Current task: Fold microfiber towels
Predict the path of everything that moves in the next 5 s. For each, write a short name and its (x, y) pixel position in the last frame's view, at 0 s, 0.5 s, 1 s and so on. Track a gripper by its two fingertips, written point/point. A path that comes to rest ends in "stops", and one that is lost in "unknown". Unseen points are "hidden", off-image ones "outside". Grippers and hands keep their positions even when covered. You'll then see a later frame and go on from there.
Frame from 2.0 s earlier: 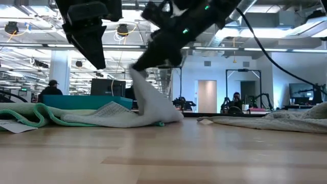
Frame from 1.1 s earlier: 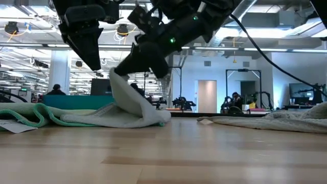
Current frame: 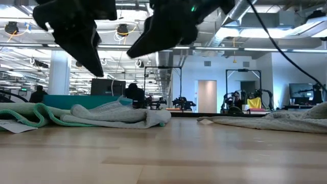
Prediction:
gray microfiber towel: (117, 117) (117, 117) (117, 117) (117, 117) (117, 117) (120, 111) (128, 100) (140, 96) (137, 95) (123, 85) (104, 83)
robot's left gripper: (103, 77)/(101, 76) (105, 87)/(101, 87) (105, 100)/(99, 103) (106, 123)/(100, 129) (106, 125)/(104, 126) (112, 108)/(112, 108) (135, 73)/(135, 73) (146, 75)/(146, 75) (139, 81)/(139, 81) (118, 62)/(118, 62) (96, 62)/(96, 62)
robot's right gripper: (130, 56)/(128, 54) (136, 43)/(131, 43) (136, 43)/(131, 43) (138, 46)/(133, 46) (139, 47)/(134, 47) (145, 54)/(139, 52) (171, 48)/(164, 46) (196, 41)/(184, 40) (200, 44)/(187, 43) (201, 46)/(188, 44) (199, 47)/(187, 46)

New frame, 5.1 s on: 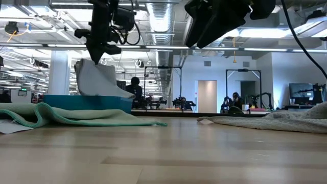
gray microfiber towel: (100, 83) (96, 89) (98, 94) (99, 98) (101, 101) (99, 101) stops
robot's left gripper: (95, 64)/(95, 64) (94, 72)/(95, 72) (91, 72)/(95, 75) (114, 88)/(116, 90) (113, 98)/(115, 101) (95, 91)/(95, 95) (94, 85)/(92, 89) (113, 101)/(114, 103) (105, 103)/(104, 106) (95, 94)/(94, 98) (89, 94)/(87, 98)
robot's right gripper: (199, 47)/(187, 46) (199, 47)/(187, 45) (199, 47)/(187, 45) (196, 48)/(185, 47) (194, 50)/(185, 49) (194, 51)/(184, 49) (192, 53)/(183, 52) (191, 54)/(183, 52) (190, 53)/(182, 52) (187, 51)/(180, 50) (185, 50)/(178, 49)

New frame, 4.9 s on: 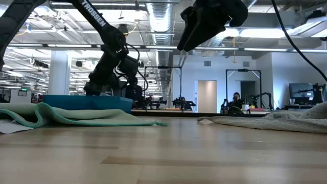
green microfiber towel: (63, 117) (63, 117) (63, 117) (63, 117) (63, 117) (63, 117) (63, 117) (64, 117) (74, 112) (85, 105) (86, 104)
robot's left gripper: (89, 94)/(87, 98) (83, 100)/(81, 103) (88, 80)/(86, 83) (104, 82)/(105, 84) (91, 84)/(89, 85) (74, 58)/(73, 57) (65, 50)/(64, 48) (65, 50)/(64, 47) (82, 60)/(80, 54) (117, 59)/(119, 58) (129, 61)/(132, 63)
robot's right gripper: (185, 50)/(178, 49) (185, 50)/(178, 49) (184, 53)/(178, 51) (183, 56)/(178, 54) (190, 79)/(179, 75) (157, 112)/(150, 104) (154, 125)/(150, 117) (160, 133)/(158, 131) (160, 93)/(160, 93) (148, 56)/(148, 56) (143, 50)/(143, 50)

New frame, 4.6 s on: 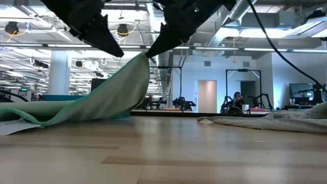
green microfiber towel: (87, 104) (86, 104) (86, 104) (87, 103) (89, 101) (93, 103) (99, 106) (103, 105) (104, 105) (106, 106) (109, 108)
robot's left gripper: (121, 55)/(123, 55) (130, 61)/(133, 63) (134, 53)/(139, 56) (128, 61)/(133, 63) (112, 81)/(116, 82) (101, 87)/(104, 87) (99, 83)/(101, 84) (55, 93)/(47, 94) (39, 103)/(21, 102) (37, 125)/(21, 133) (18, 140)/(14, 142)
robot's right gripper: (147, 56)/(147, 56) (144, 50)/(144, 50) (143, 49)/(143, 49) (145, 50)/(145, 50) (143, 41)/(144, 41) (147, 39)/(147, 39) (149, 31)/(149, 31) (159, 35)/(159, 35) (156, 34)/(156, 34) (155, 34)/(156, 34) (160, 38)/(160, 38)

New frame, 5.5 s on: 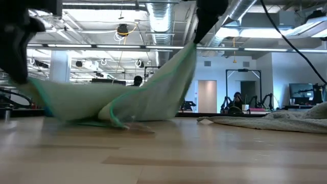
green microfiber towel: (122, 99) (130, 98) (129, 102) (130, 109) (132, 115) stops
robot's left gripper: (24, 83)/(24, 83) (20, 57)/(20, 57) (20, 64)/(18, 64) (9, 78)/(6, 80) (11, 79)/(8, 81) (15, 79)/(11, 81) (18, 83)/(15, 85) (18, 83)/(15, 85) (19, 84)/(16, 85) (17, 84)/(14, 85) (16, 84)/(13, 85)
robot's right gripper: (195, 43)/(195, 43) (209, 37)/(209, 37) (208, 36)/(208, 36) (208, 38)/(208, 38) (207, 40)/(206, 40) (209, 33)/(206, 33) (206, 52)/(200, 54) (220, 92)/(212, 92) (218, 104)/(211, 103) (218, 133)/(209, 128) (217, 135)/(213, 133)

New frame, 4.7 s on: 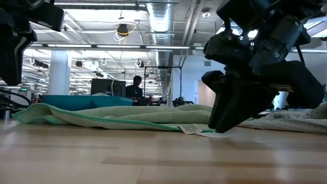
green microfiber towel: (132, 117) (132, 117) (131, 117) (131, 117) (131, 117) (131, 117) (131, 117) (131, 117) (136, 113) (149, 96) (157, 79)
robot's left gripper: (17, 84)/(14, 85) (16, 84)/(13, 85) (34, 97)/(30, 99) (40, 107)/(37, 110) (34, 106)/(28, 110) (35, 110)/(30, 114) (29, 111)/(23, 115) (26, 115)/(23, 120) (22, 120)/(21, 120) (52, 69)/(52, 69) (94, 16)/(94, 16)
robot's right gripper: (218, 134)/(210, 129) (215, 134)/(215, 134) (212, 109)/(212, 109) (212, 110)/(212, 110) (211, 109)/(211, 109) (211, 109)/(211, 109) (211, 109)/(211, 109) (211, 109)/(211, 109) (208, 108)/(208, 108) (206, 60)/(206, 60) (211, 21)/(211, 21)

